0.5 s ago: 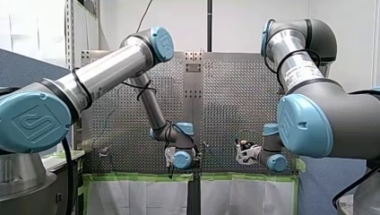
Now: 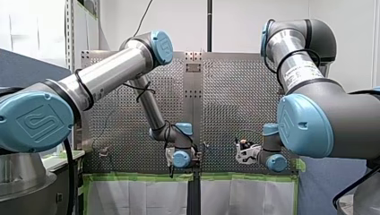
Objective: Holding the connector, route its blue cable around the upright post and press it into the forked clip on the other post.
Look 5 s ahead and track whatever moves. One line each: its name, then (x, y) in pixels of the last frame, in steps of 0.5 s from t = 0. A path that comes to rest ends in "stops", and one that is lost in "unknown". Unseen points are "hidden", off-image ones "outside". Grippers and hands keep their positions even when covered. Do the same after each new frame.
robot's left gripper: (194, 149) (194, 148) (196, 151) (195, 150) (192, 149) (193, 150) (197, 152) (199, 151) (200, 152) (200, 150) (203, 154)

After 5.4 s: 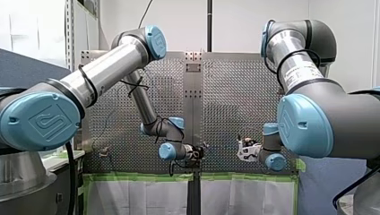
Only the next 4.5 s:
robot's left gripper: (203, 153) (202, 151) (201, 151) (199, 148) (195, 144) (187, 134) (180, 129) (171, 122) (164, 119) (158, 123)

